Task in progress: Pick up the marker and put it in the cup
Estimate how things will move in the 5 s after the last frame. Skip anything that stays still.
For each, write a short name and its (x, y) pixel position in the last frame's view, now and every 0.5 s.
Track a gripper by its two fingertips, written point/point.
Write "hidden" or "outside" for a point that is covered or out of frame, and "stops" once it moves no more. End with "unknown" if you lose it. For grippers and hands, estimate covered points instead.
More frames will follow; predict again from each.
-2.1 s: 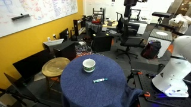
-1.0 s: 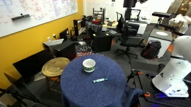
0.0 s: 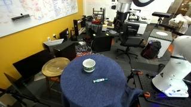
gripper: (114, 30)/(120, 35) (111, 34)/(117, 39) (110, 35)/(116, 40) (108, 37)/(114, 43) (105, 43)/(111, 49) (102, 49)/(108, 56) (99, 57)/(105, 64) (98, 63)/(104, 70) (97, 65)/(103, 72) (98, 66)/(104, 72) (98, 69)/(105, 76)

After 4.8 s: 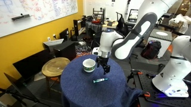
green and white marker: (100, 80) (100, 80) (100, 80) (100, 80) (100, 80) (100, 80) (100, 80) (100, 80) (100, 80) (98, 78) (96, 76)
gripper: (98, 67)/(104, 74) (97, 72)/(103, 79) (97, 73)/(101, 81) (97, 75)/(101, 83) (97, 76)/(100, 82) (97, 77)/(100, 83) (97, 78)/(100, 83) (97, 79)/(98, 82) (97, 80)/(98, 82) (95, 78)/(95, 80) (92, 76)/(93, 78)

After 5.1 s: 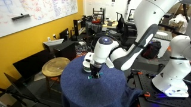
green and white marker: (95, 75) (94, 72) (93, 67) (93, 63) (92, 61) (91, 59) (89, 59) (87, 59) (85, 60) (84, 62) (84, 62)
gripper: (92, 75)/(93, 77) (90, 72)/(91, 74) (90, 66)/(91, 69) (90, 62)/(90, 64) (89, 60)/(90, 62) (88, 58)/(88, 60) (87, 57)/(87, 59) (84, 57)/(84, 59) (82, 58)/(82, 60) (81, 61)/(81, 63) (82, 60)/(82, 63)

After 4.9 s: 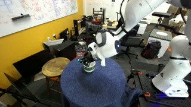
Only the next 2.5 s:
green and white marker: (84, 62) (86, 62) (88, 65) stops
gripper: (82, 61)/(81, 63) (84, 60)/(84, 62) (86, 56)/(85, 65) (87, 56)/(86, 65) (89, 54)/(87, 64) (89, 53)/(87, 62)

